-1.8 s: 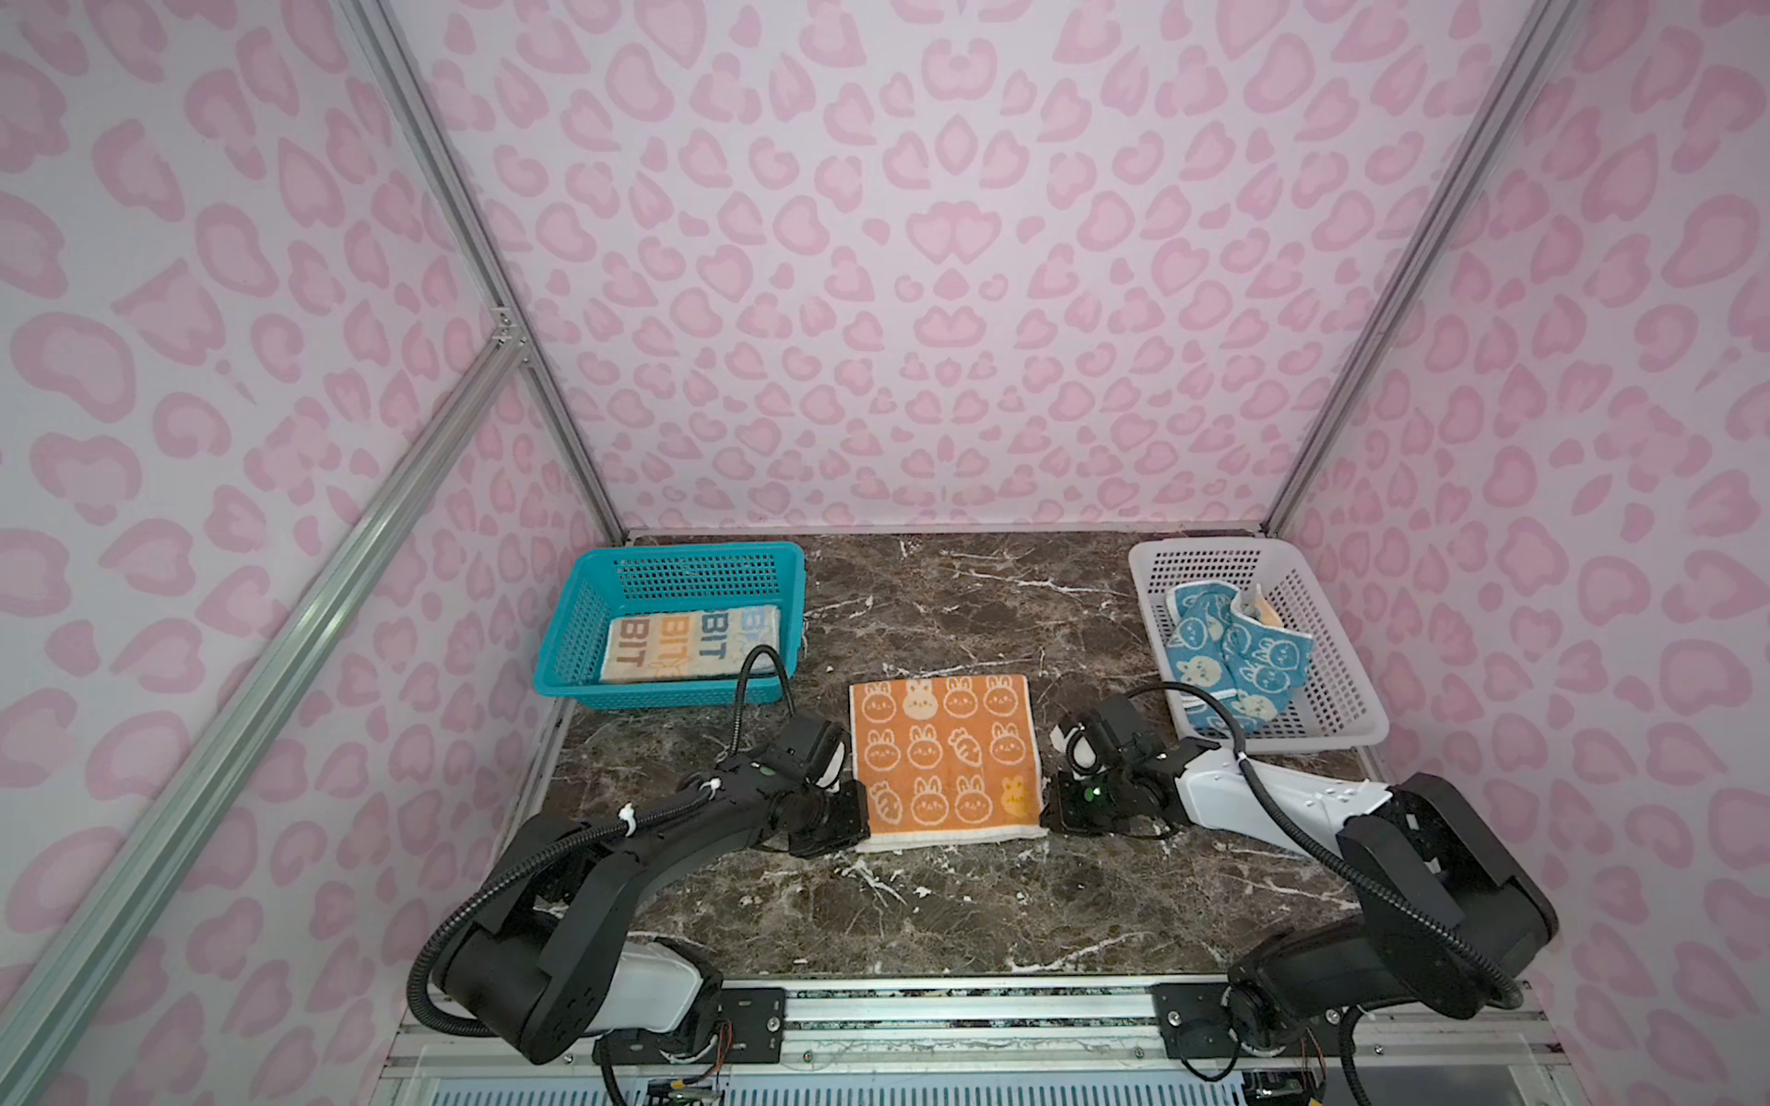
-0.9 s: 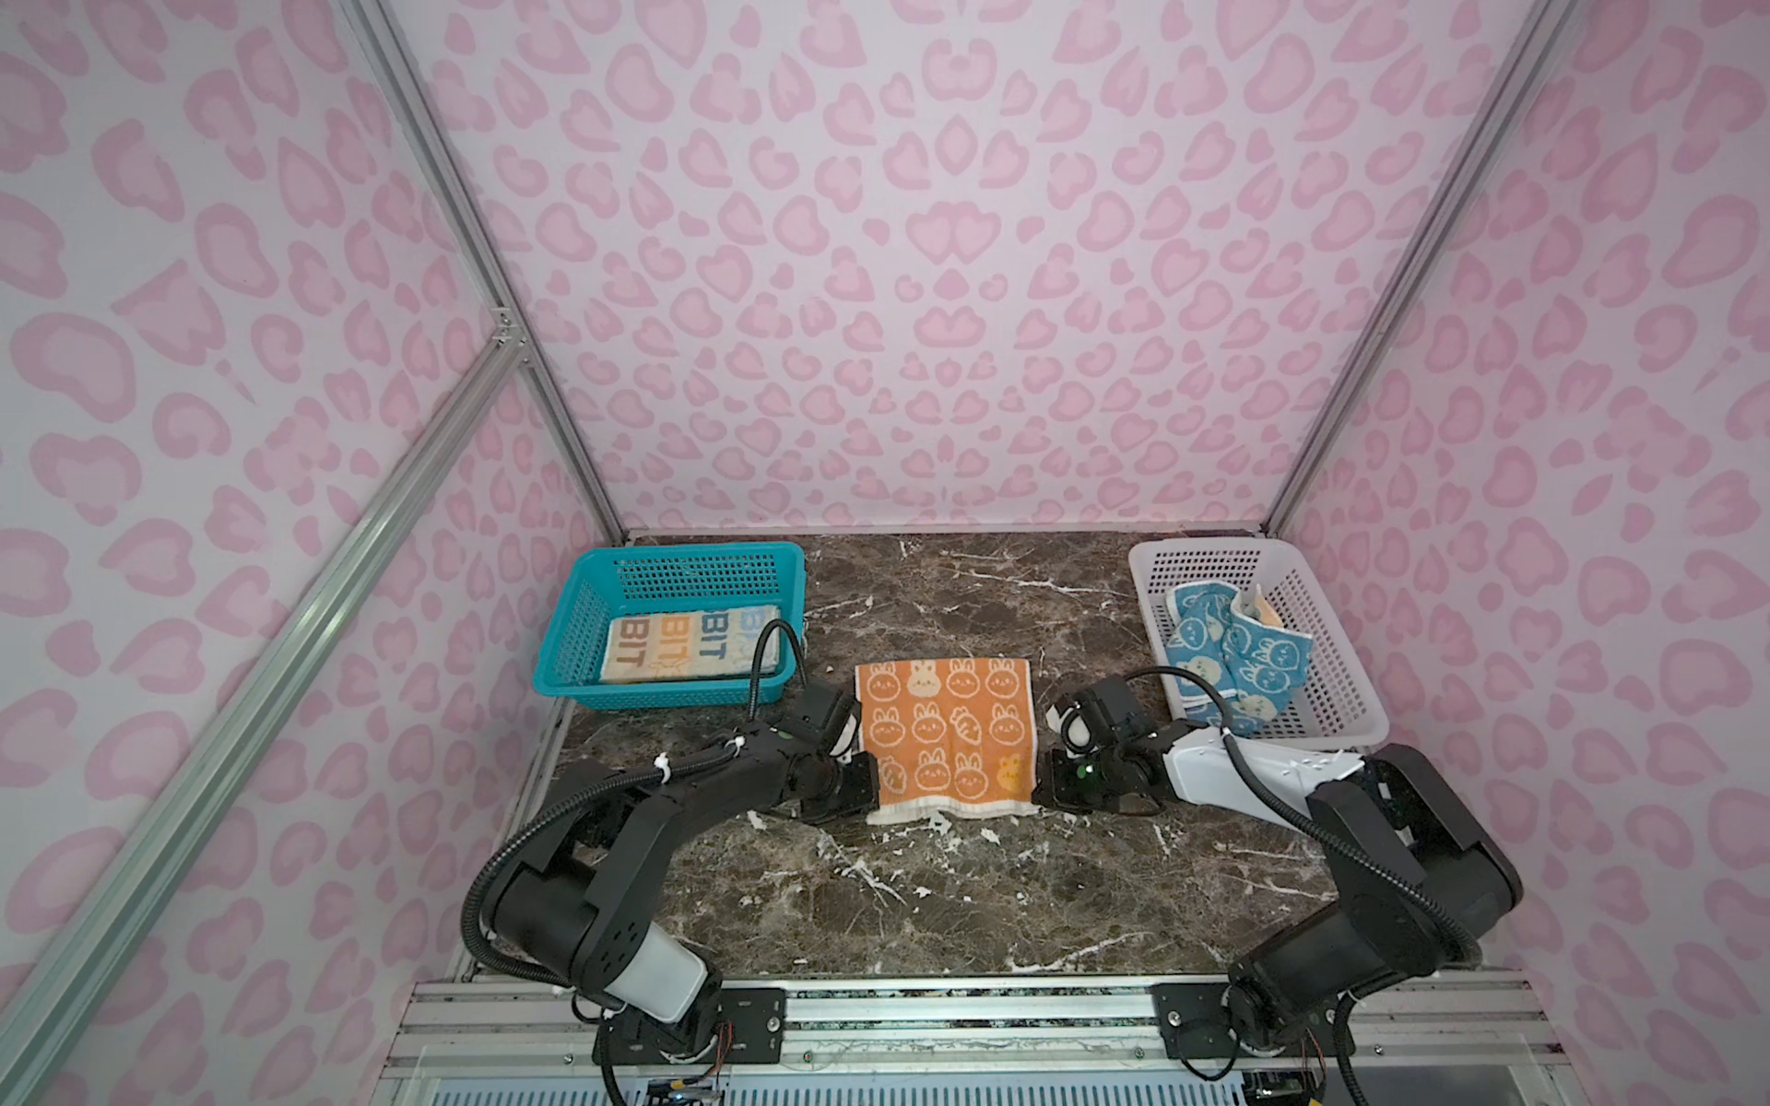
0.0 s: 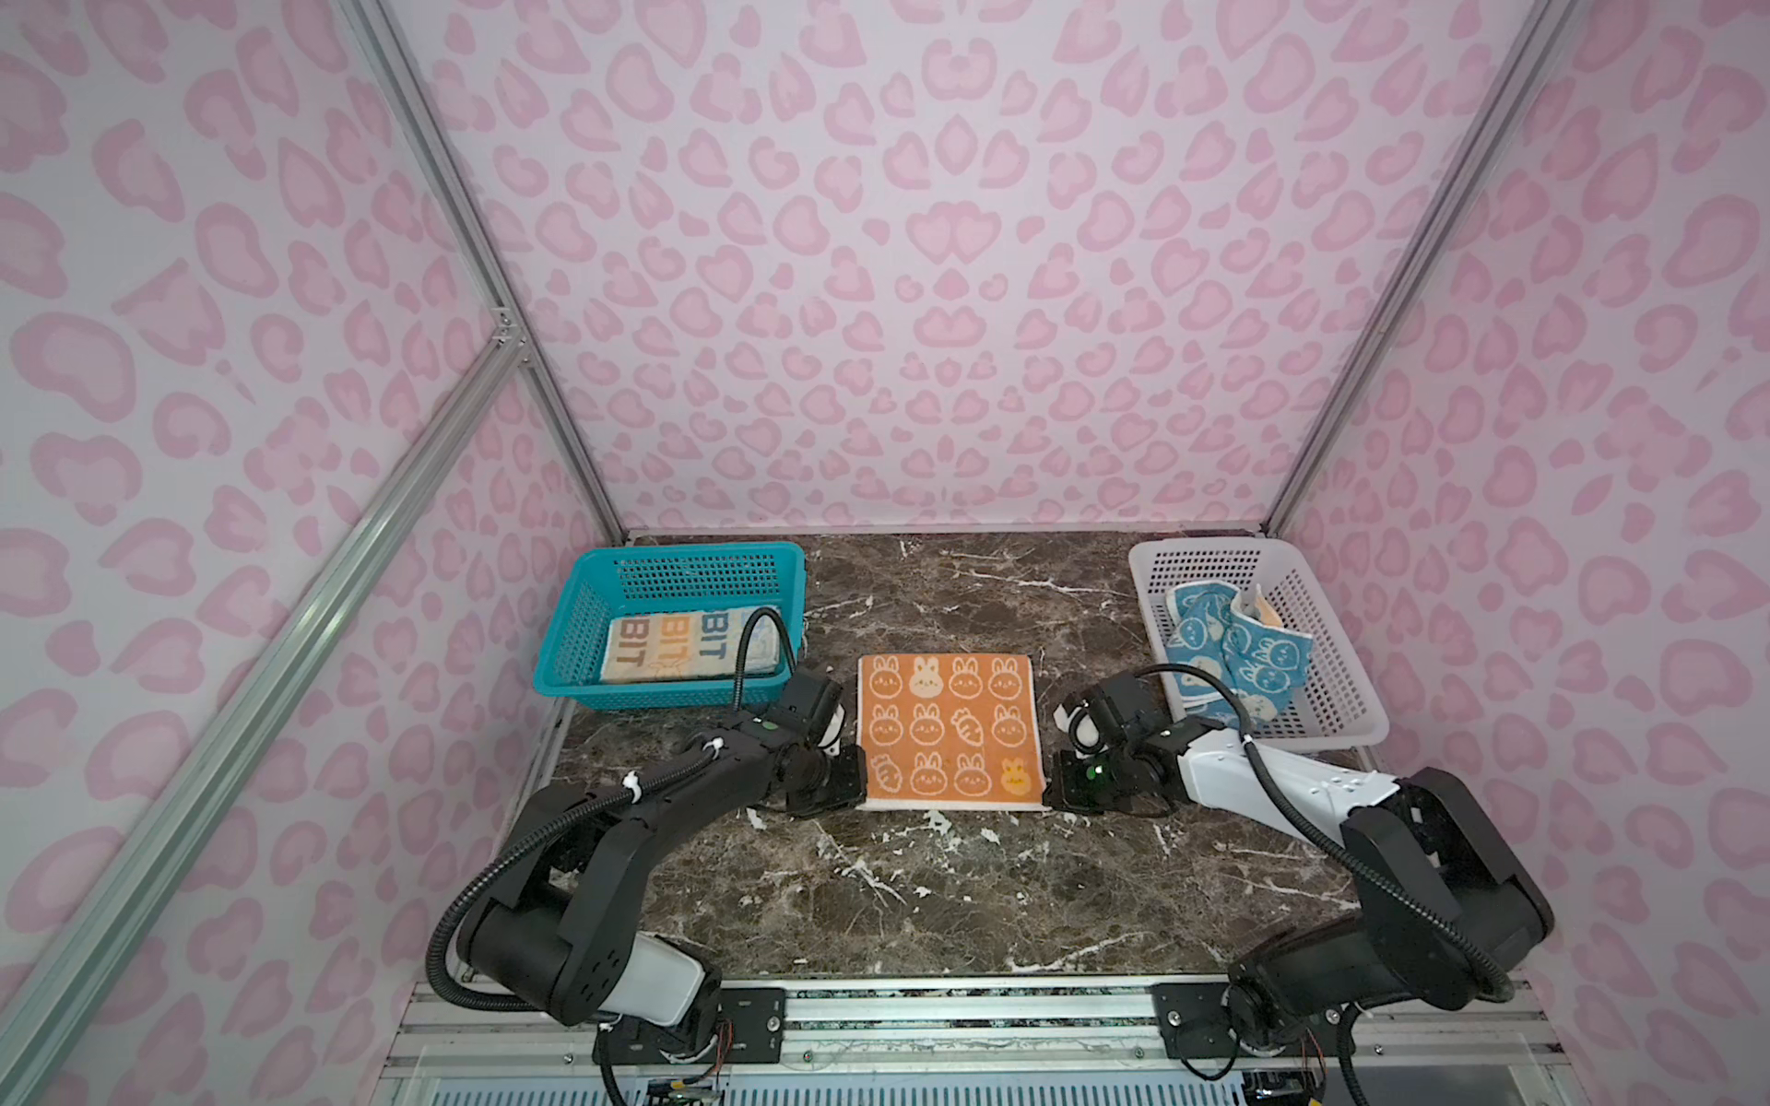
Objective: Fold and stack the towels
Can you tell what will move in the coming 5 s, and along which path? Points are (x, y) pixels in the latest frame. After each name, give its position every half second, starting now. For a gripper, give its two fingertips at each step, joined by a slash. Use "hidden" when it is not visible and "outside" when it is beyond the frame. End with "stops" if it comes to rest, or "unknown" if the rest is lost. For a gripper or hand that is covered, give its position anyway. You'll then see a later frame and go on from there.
robot's left gripper: (861, 792)/(862, 792) (860, 791)/(862, 791) (846, 794)/(866, 788) (856, 724)/(909, 707) (877, 742)/(928, 717) (880, 769)/(933, 751) (870, 676)/(927, 657) (892, 660)/(939, 629) (891, 674)/(936, 644) (894, 675)/(939, 650) (880, 655)/(937, 640)
robot's right gripper: (1046, 799)/(1048, 799) (1041, 795)/(1043, 796) (1040, 791)/(1049, 793) (1000, 740)/(1056, 748) (977, 746)/(1025, 761) (988, 771)/(1034, 783) (1001, 663)/(1046, 682) (974, 608)/(1001, 645) (969, 630)/(992, 669) (988, 629)/(1011, 662) (1003, 626)/(1047, 643)

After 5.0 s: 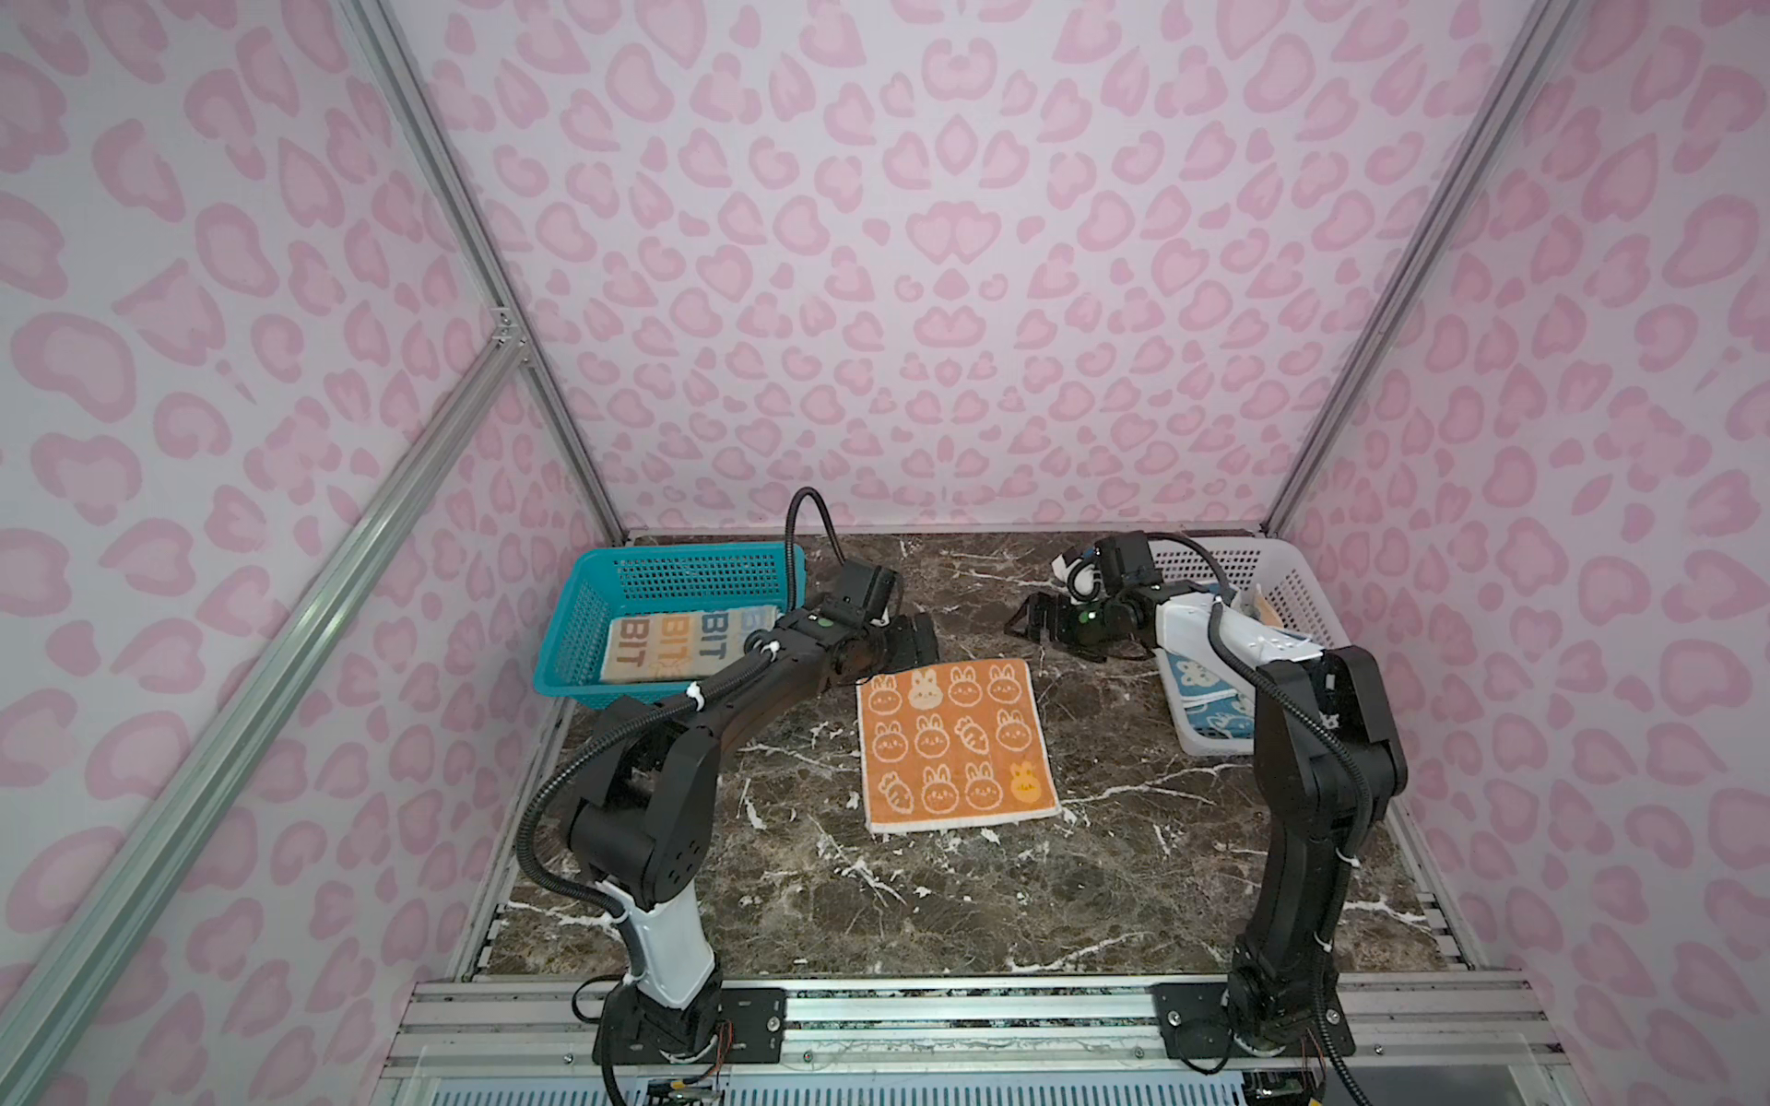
robot's left gripper: (878, 654)/(936, 640) (849, 669)/(911, 666) (848, 675)/(910, 672) (851, 676)/(910, 668) (866, 675)/(909, 670) (853, 675)/(889, 670) (862, 672)/(876, 670) (870, 668)/(870, 668) (867, 644)/(867, 644) (859, 666)/(859, 666) (858, 741)/(858, 741)
robot's right gripper: (1004, 629)/(1049, 644) (1015, 661)/(1046, 660) (1008, 664)/(1026, 662) (1019, 665)/(1021, 665) (1019, 665)/(1020, 664) (1018, 665)/(1020, 665) (1018, 666)/(1020, 665) (1019, 665)/(1021, 665) (1028, 653)/(1030, 653) (1034, 681)/(1036, 681) (1042, 758)/(1043, 758)

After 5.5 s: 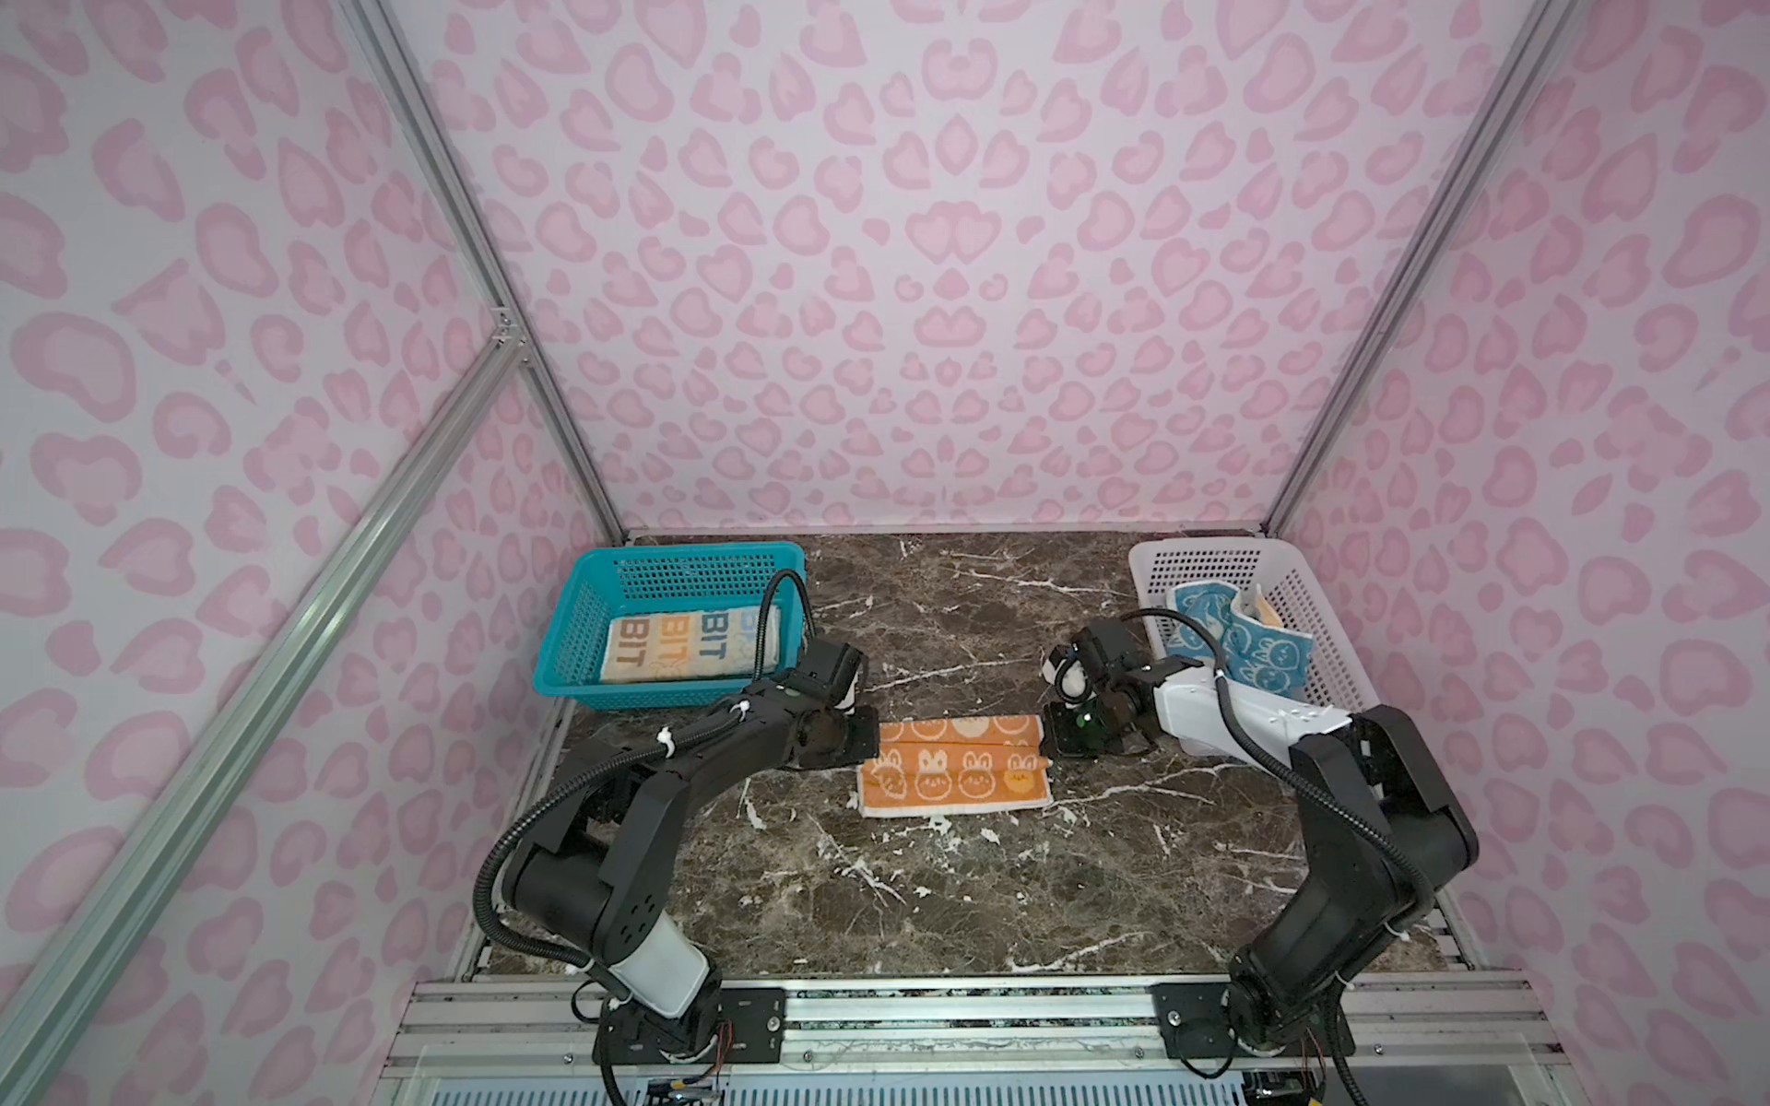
robot's left gripper: (866, 742)/(866, 742) (866, 759)/(866, 759) (865, 768)/(865, 768) (862, 747)/(862, 747) (857, 768)/(867, 767) (861, 768)/(872, 767) (848, 762)/(886, 758) (874, 778)/(917, 766) (877, 799)/(922, 788) (846, 770)/(908, 766) (852, 774)/(909, 772)
robot's right gripper: (1042, 751)/(1044, 751) (1049, 766)/(1051, 766) (1044, 779)/(1046, 779) (1041, 766)/(1043, 766) (1037, 780)/(1041, 780) (1038, 767)/(1044, 767) (1024, 768)/(1057, 764) (970, 772)/(1019, 774) (982, 774)/(1035, 777) (1008, 765)/(1064, 766) (1004, 777)/(1059, 777)

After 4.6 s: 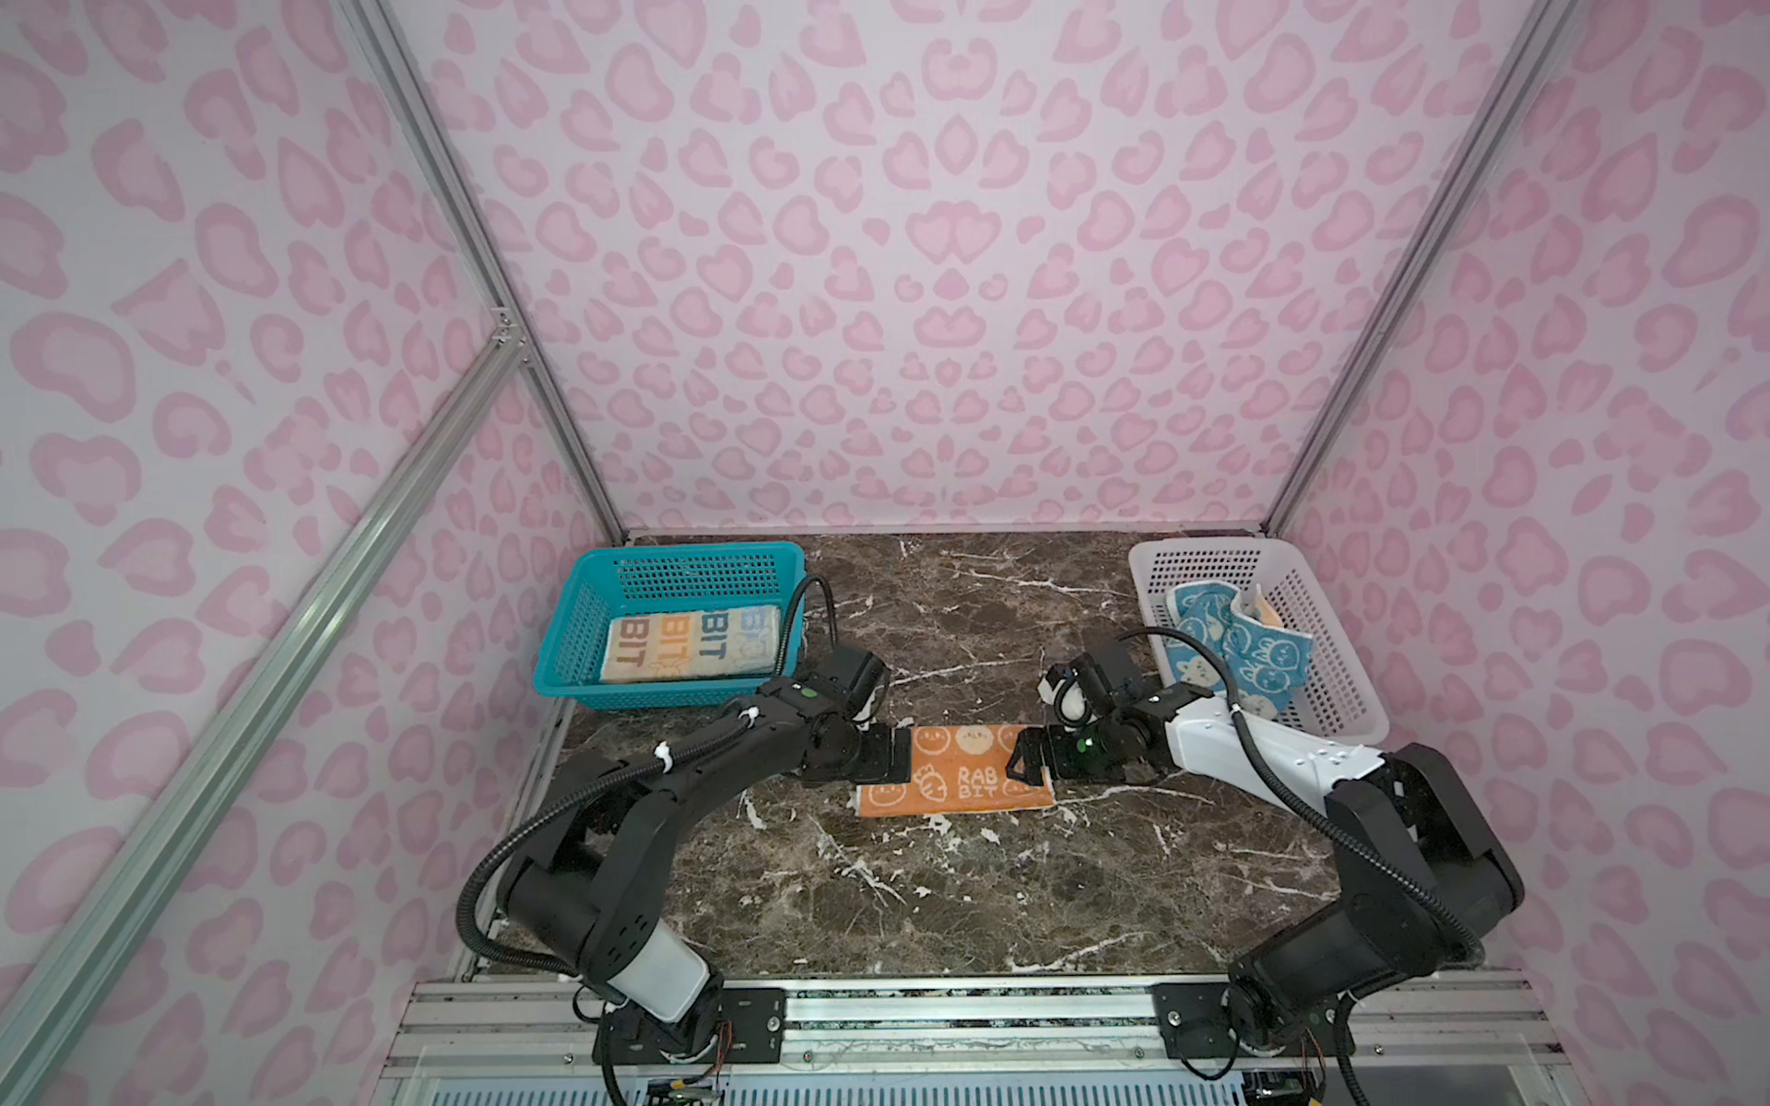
orange rabbit-print towel: (954, 769) (953, 769) (950, 769) (947, 769) (921, 747) (859, 693) (798, 639) (763, 622) (736, 614) (701, 637) (697, 639)
robot's left gripper: (847, 769)/(910, 765) (854, 773)/(905, 773) (865, 773)/(894, 773) (883, 771)/(886, 771) (869, 744)/(872, 744) (831, 666)/(834, 666) (753, 598)/(756, 599) (692, 584)/(696, 585) (657, 593)/(660, 593) (660, 612)/(663, 613) (641, 617)/(645, 618)
robot's right gripper: (1008, 772)/(1065, 772) (999, 774)/(1054, 774) (973, 770)/(1025, 768) (962, 769)/(1013, 766) (970, 778)/(1023, 775) (956, 735)/(1009, 728) (908, 687)/(960, 677) (859, 653)/(910, 642) (831, 640)/(881, 632) (843, 665)/(893, 657) (853, 665)/(903, 657)

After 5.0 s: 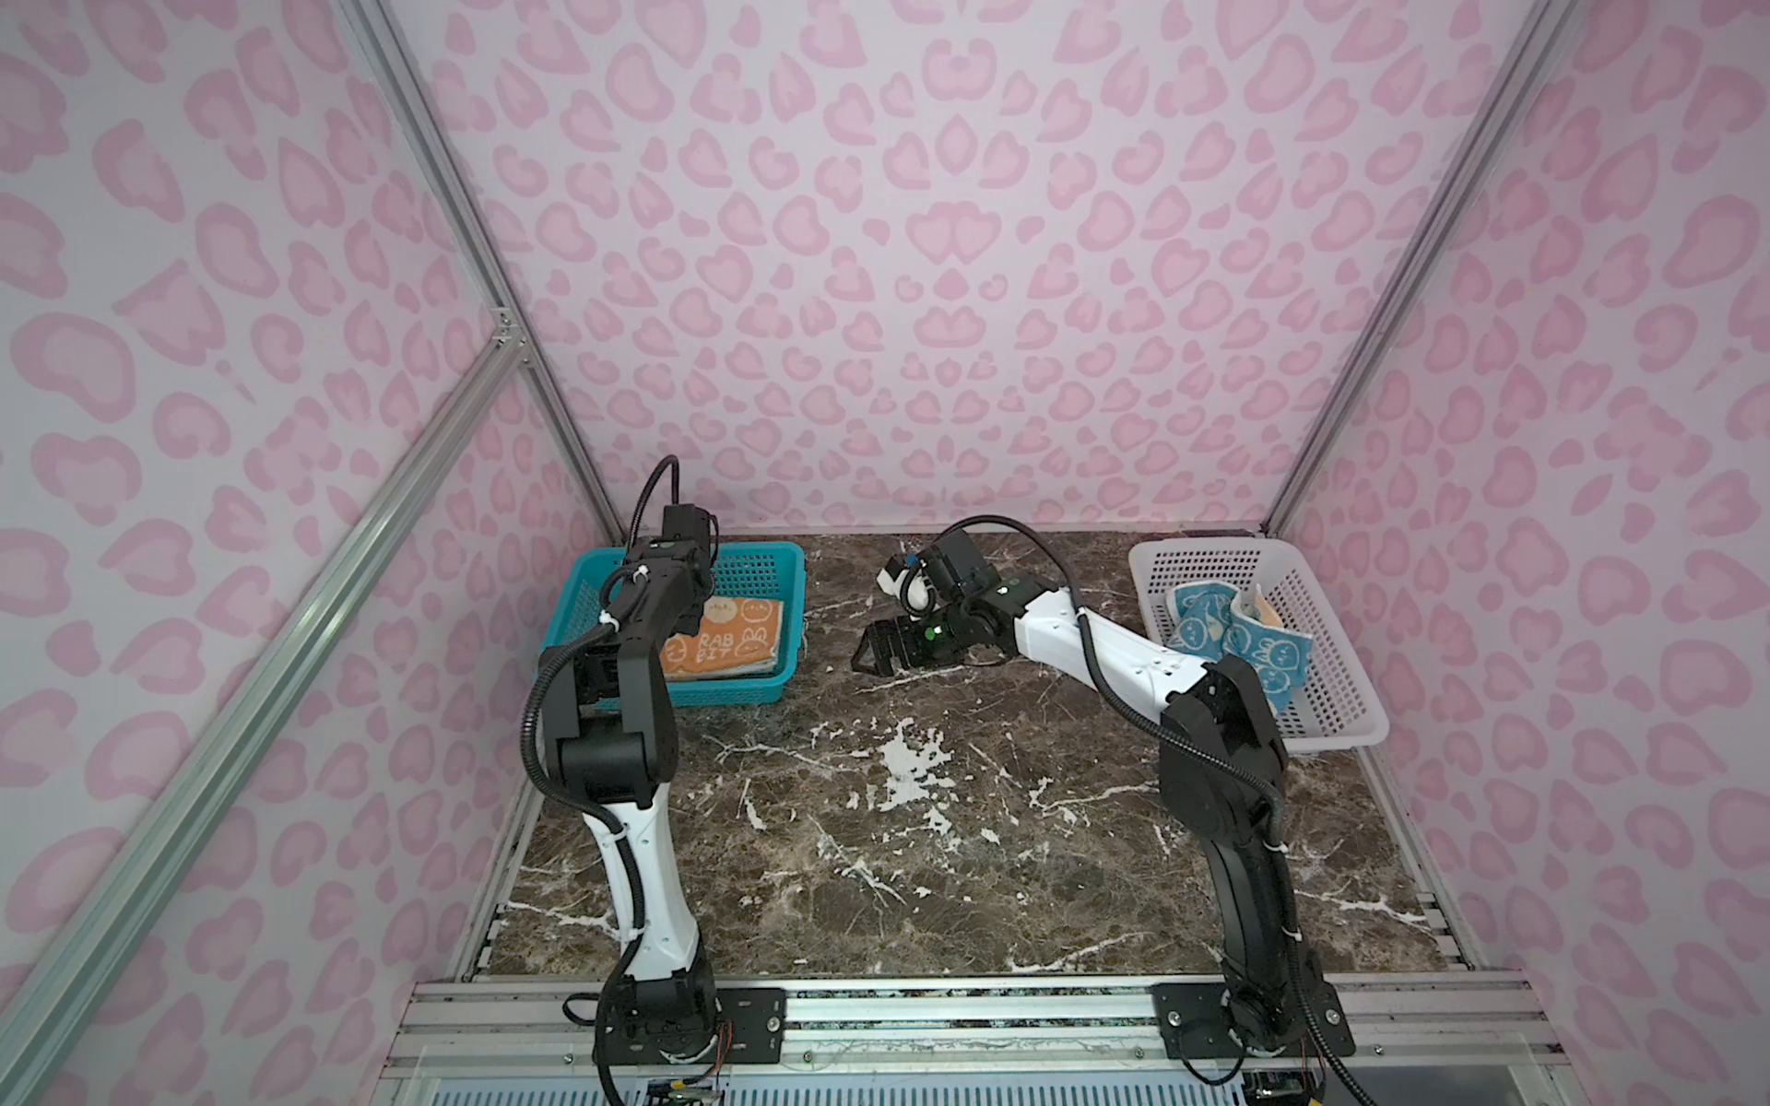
blue rabbit-print towel: (1234, 653) (1234, 653) (1234, 653) (1234, 653) (1228, 653) (1220, 647) (1140, 561) (960, 633) (973, 730) stops
robot's left gripper: (641, 617)/(645, 618) (590, 589)/(655, 595) (784, 527)/(852, 548) (1001, 564)/(1053, 607) (1030, 574)/(1080, 618) (1007, 586)/(1064, 628) (922, 609)/(996, 635) (796, 671)/(880, 675) (803, 734)/(879, 736) (826, 769)/(899, 773) (865, 772)/(935, 778)
robot's right gripper: (853, 665)/(903, 657) (890, 632)/(942, 626) (1092, 560)/(1157, 578) (1187, 646)/(1243, 685) (1185, 670)/(1217, 691) (1209, 632)/(1212, 633) (1068, 480)/(1070, 480) (1044, 557)/(1046, 557) (1016, 672)/(1069, 676) (1023, 732)/(1076, 733) (1065, 715)/(1109, 721)

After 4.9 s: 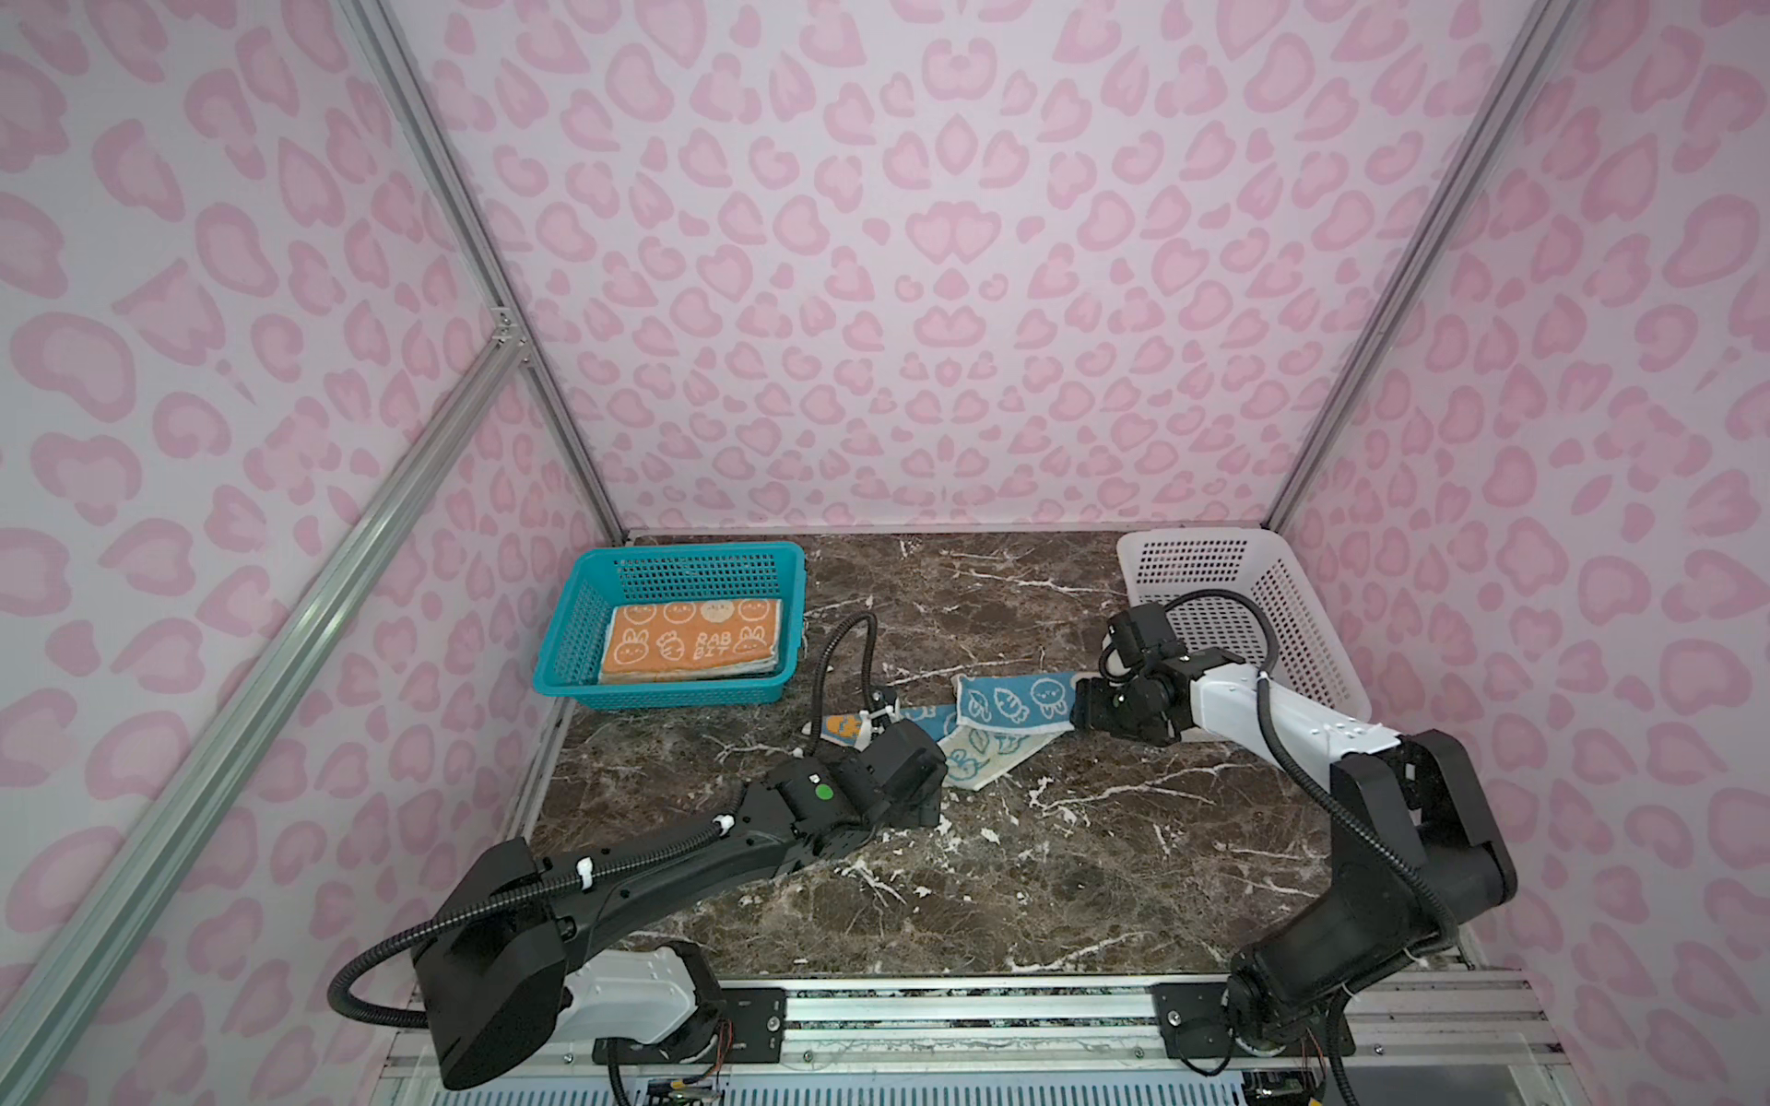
robot's left gripper: (861, 772)/(931, 777) (864, 772)/(934, 778) (867, 768)/(936, 771) (901, 753)/(965, 748) (874, 759)/(933, 742) (890, 751)/(929, 738) (908, 742)/(918, 739) (912, 744)/(912, 744) stops
robot's right gripper: (1070, 719)/(1118, 726) (1030, 743)/(1066, 743) (1039, 713)/(1084, 716) (1015, 722)/(1068, 721) (970, 752)/(1023, 746) (1012, 758)/(1068, 758) (1055, 791)/(1111, 796) (1047, 770)/(1089, 774) (1046, 772)/(1056, 772) (1052, 772)/(1054, 772) (1059, 787)/(1080, 788)

